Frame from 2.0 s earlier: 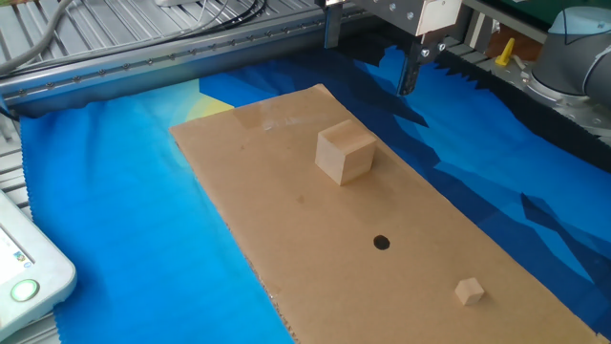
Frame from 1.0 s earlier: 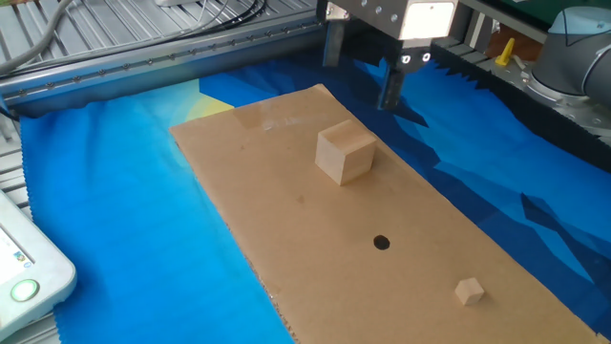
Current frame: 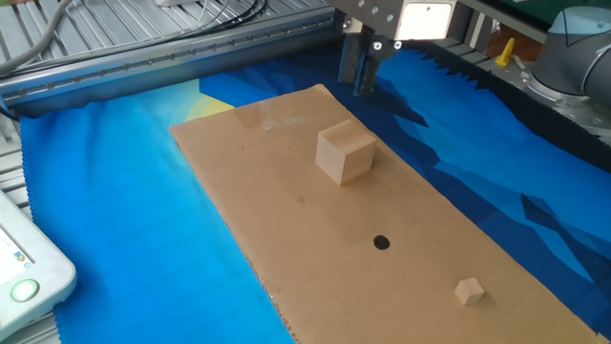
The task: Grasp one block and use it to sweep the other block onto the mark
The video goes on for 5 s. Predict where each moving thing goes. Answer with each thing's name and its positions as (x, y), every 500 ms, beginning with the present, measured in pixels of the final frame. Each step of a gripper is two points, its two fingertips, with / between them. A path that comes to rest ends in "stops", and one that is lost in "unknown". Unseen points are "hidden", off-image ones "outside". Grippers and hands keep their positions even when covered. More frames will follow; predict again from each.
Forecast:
robot gripper: (347, 82)/(363, 95) (355, 81)/(363, 87) (358, 76)/(365, 81) (358, 73)/(365, 78) (357, 76)/(364, 81) (357, 80)/(364, 85) (356, 85)/(363, 90) (355, 86)/(362, 91) (356, 89)/(362, 94) stops

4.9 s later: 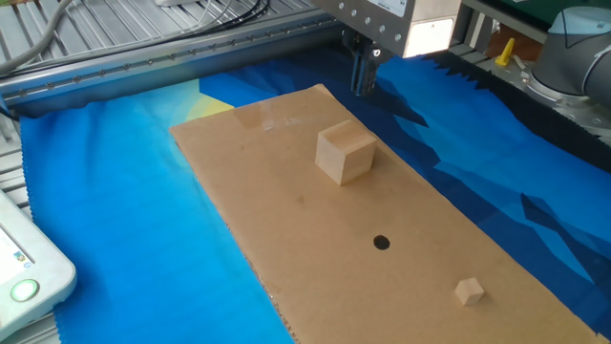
robot gripper: (356, 91)/(363, 96) (358, 93)/(365, 97) (356, 91)/(363, 96) (362, 88)/(369, 92) (369, 76)/(376, 81) (378, 68)/(385, 72) (369, 61)/(375, 66) (338, 50)/(343, 55) (317, 32)/(322, 37) (322, 53)/(326, 58) (305, 120)/(309, 128)

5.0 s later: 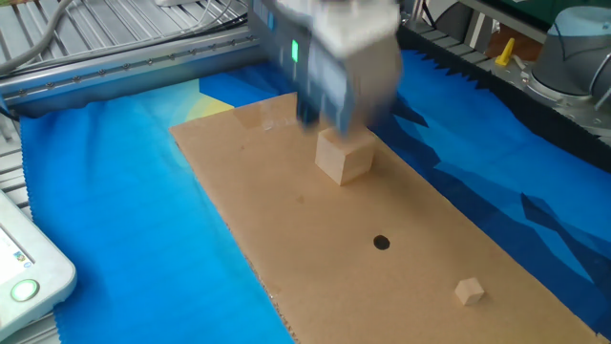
robot gripper: (305, 120)/(309, 128) (330, 254)/(335, 264) (346, 319)/(351, 327) (354, 340)/(359, 341) (355, 342)/(362, 342) (358, 342)/(368, 342) (361, 342)/(377, 342) (360, 339)/(378, 342) (358, 337)/(377, 342) (363, 340)/(382, 342) (364, 342)/(383, 342)

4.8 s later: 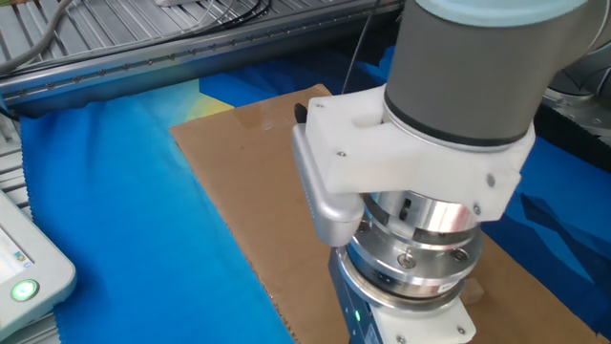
medium wooden block: hidden hidden hidden hidden hidden hidden (422, 342) (451, 335) (499, 321) (577, 304) (588, 334)
robot gripper: (366, 342)/(386, 342) (362, 342)/(380, 342) (358, 342)/(374, 342) (363, 342)/(380, 342) (370, 342)/(387, 342) (376, 342)/(394, 342) (402, 340)/(430, 342) (433, 326)/(470, 342) (478, 308)/(521, 339) (556, 293)/(597, 324) (564, 330)/(604, 342)

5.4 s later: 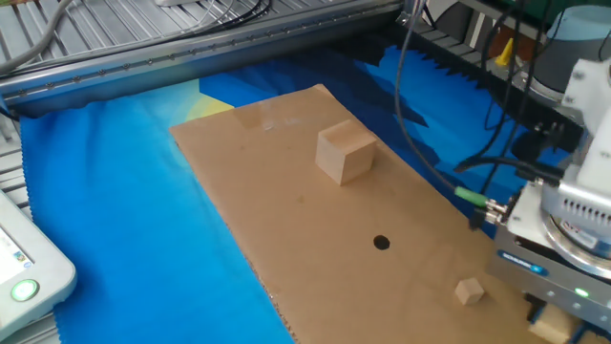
small wooden cube: (469, 291) (469, 291) (469, 291) (466, 290) (455, 285) (453, 284) (452, 283) (443, 277) (419, 261) (411, 256) (411, 256)
medium wooden block: (555, 326) (522, 315) (504, 300) (500, 293) (493, 288) (510, 300) (499, 301) (467, 285) (446, 269) (455, 276) (452, 275)
robot gripper: (533, 318)/(574, 342) (502, 309)/(541, 330) (484, 298)/(524, 314) (480, 291)/(518, 307) (474, 286)/(511, 301) (490, 296)/(529, 313) (478, 297)/(516, 314) (447, 282)/(484, 299) (427, 266)/(463, 284) (436, 272)/(472, 289) (433, 272)/(470, 289)

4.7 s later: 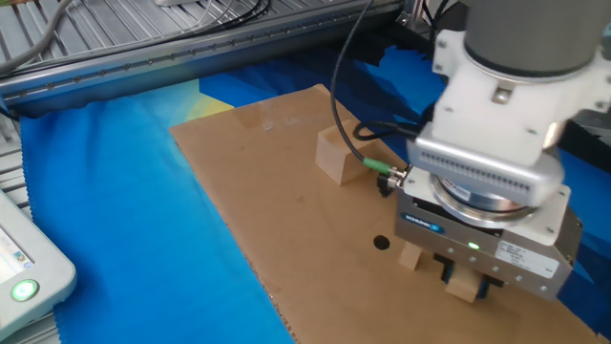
small wooden cube: (411, 256) (411, 256) (403, 250) (401, 248) (401, 248) (401, 248) (399, 248) (396, 247) (393, 246) (390, 244) (387, 243)
medium wooden block: (465, 283) (443, 270) (424, 256) (434, 258) (444, 255) (435, 251) (423, 250) (418, 249) (413, 248) (409, 246) (406, 244)
robot gripper: (446, 279)/(482, 296) (425, 268)/(461, 284) (406, 254)/(441, 269) (416, 256)/(452, 270) (426, 255)/(463, 268) (417, 251)/(453, 264) (406, 250)/(441, 262) (401, 249)/(436, 262) (395, 248)/(430, 261) (391, 246)/(426, 259) (388, 243)/(422, 257)

